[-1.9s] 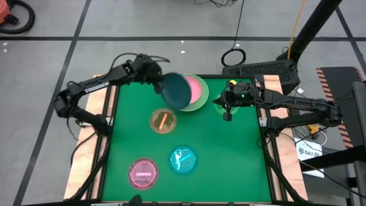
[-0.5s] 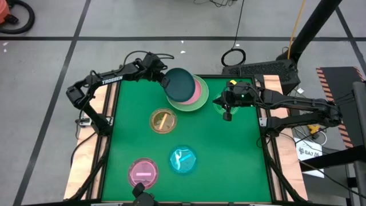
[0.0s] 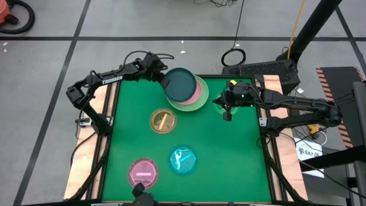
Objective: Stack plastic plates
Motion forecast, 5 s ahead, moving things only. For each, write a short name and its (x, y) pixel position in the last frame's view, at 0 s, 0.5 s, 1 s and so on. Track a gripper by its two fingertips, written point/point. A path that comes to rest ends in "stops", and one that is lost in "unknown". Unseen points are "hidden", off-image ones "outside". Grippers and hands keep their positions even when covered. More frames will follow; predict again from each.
dark teal plate: (180, 85) (178, 86) (183, 91) stops
robot's left gripper: (165, 77)/(166, 78) (165, 77)/(166, 78) (166, 77)/(168, 79) (177, 83)/(179, 87) (164, 79)/(166, 84) (146, 81)/(147, 86) (143, 83)/(144, 88) (136, 77)/(139, 81) stops
robot's right gripper: (213, 101)/(213, 101) (213, 101)/(213, 101) (213, 101)/(213, 101) (212, 105)/(212, 104) (216, 115)/(216, 115) (212, 107)/(212, 107) (218, 110)/(219, 109) (216, 112)/(219, 108) (214, 111)/(218, 107) (215, 111)/(217, 109) (218, 110)/(218, 110)

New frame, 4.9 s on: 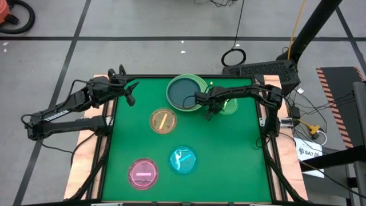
transparent green plate: (226, 102) (228, 95) (225, 88) (204, 85) (187, 85) (184, 89) (183, 92) stops
robot's right gripper: (217, 110)/(217, 110) (227, 105)/(227, 105) (220, 95)/(220, 95) (193, 95)/(193, 95) (184, 96)/(184, 96) (182, 101)/(182, 101) (187, 101)/(187, 101) (187, 100)/(187, 100) (186, 100)/(186, 98) (189, 106)/(190, 100) (196, 120)/(197, 115)

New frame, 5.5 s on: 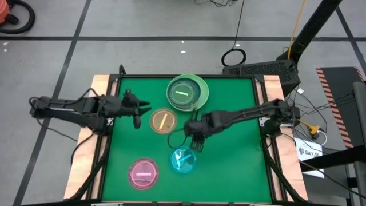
transparent blue plate: (183, 160) (183, 160) (183, 160) (183, 160) (182, 160) (184, 157) (187, 149) (187, 125) (187, 101) (187, 81) (185, 88)
robot's left gripper: (150, 103)/(152, 108) (150, 122)/(151, 128) (150, 131)/(150, 137) (150, 130)/(150, 136) (150, 130)/(150, 136) (150, 130)/(150, 135) (149, 113)/(151, 119) (142, 99)/(145, 103) (135, 92)/(138, 96) (133, 87)/(137, 91) (132, 84)/(136, 88)
robot's right gripper: (196, 139)/(198, 134) (190, 156)/(193, 152) (196, 157)/(201, 155) (194, 157)/(198, 154) (193, 155)/(196, 154) (193, 153)/(193, 153) (198, 138)/(198, 138) (201, 122)/(201, 122) (205, 93)/(205, 93) (194, 74)/(194, 74) (193, 78)/(193, 78)

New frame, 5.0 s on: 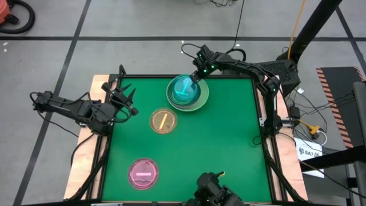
robot's left gripper: (132, 84)/(136, 88) (131, 83)/(136, 87) (131, 83)/(136, 87) (140, 89)/(144, 93) (164, 88)/(167, 93) (180, 81)/(182, 85) (183, 83)/(185, 86) (183, 89)/(184, 89) (181, 92)/(181, 93) (180, 95)/(180, 95) (179, 97)/(179, 97)
robot's right gripper: (193, 78)/(193, 78) (192, 78)/(193, 77) (192, 78)/(194, 76) (196, 83)/(197, 80) (202, 90)/(203, 86) (206, 94)/(206, 91) stops

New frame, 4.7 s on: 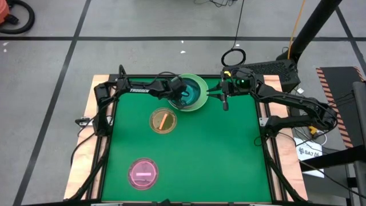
robot's left gripper: (180, 96)/(180, 96) (176, 97)/(176, 97) (157, 121)/(157, 121) (151, 151)/(151, 151) (149, 159)/(149, 159) (148, 155)/(147, 160) (149, 156)/(148, 162) (151, 159)/(150, 165) (151, 159)/(150, 164) (150, 160)/(150, 163) (149, 161)/(149, 162)

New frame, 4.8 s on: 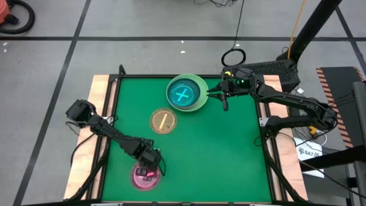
transparent pink plate: (146, 175) (147, 173) (154, 163) (170, 133) (175, 95) (177, 83) (179, 88) (180, 91) (180, 91) (179, 94) (179, 94)
robot's left gripper: (150, 161)/(149, 163) (149, 159)/(149, 159) (154, 150)/(154, 150) (164, 123)/(164, 123) (164, 83)/(164, 83) (168, 74)/(168, 74) (167, 81)/(168, 82) (169, 84)/(169, 84) (169, 83)/(170, 83) (168, 83)/(171, 85) (163, 103)/(162, 106)

